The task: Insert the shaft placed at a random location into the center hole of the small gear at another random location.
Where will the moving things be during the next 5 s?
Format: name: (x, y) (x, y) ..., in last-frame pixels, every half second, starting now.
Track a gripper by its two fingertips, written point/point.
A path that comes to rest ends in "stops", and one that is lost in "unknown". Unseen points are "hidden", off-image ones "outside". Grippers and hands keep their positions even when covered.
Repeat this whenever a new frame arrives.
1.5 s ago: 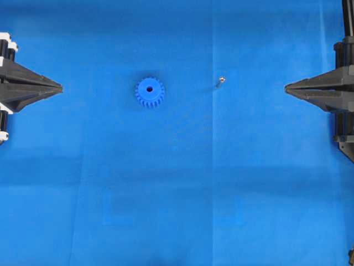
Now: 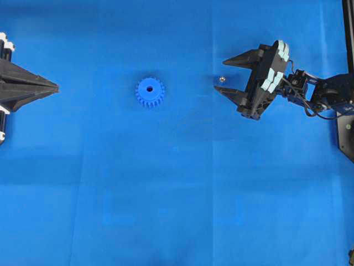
small metal shaft: (220, 82) (220, 80) (221, 79) (219, 76) (208, 74) (179, 76) (150, 77) (147, 78) (146, 79) (144, 78) (145, 84)
robot's right gripper: (216, 88)/(226, 65) (219, 81)/(221, 76) (219, 82)/(220, 79) (223, 76)/(224, 73) (201, 77)/(202, 74) (159, 78)/(159, 75) (144, 78)/(145, 75) (142, 82)/(143, 79) (142, 82)/(143, 79) (140, 79)/(141, 76) (141, 87)/(142, 84)

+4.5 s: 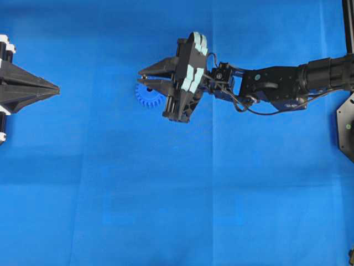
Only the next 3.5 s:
small metal shaft: (144, 78) (145, 84) (145, 85) (145, 85) (146, 82) (146, 84) (147, 86) (149, 88)
robot's right gripper: (140, 80)/(141, 77) (141, 87)/(142, 84) (141, 88)/(142, 85) (142, 89)/(143, 86) (141, 82)/(141, 79) (143, 86)/(144, 83) (144, 89)/(145, 86) (145, 91)/(146, 88)

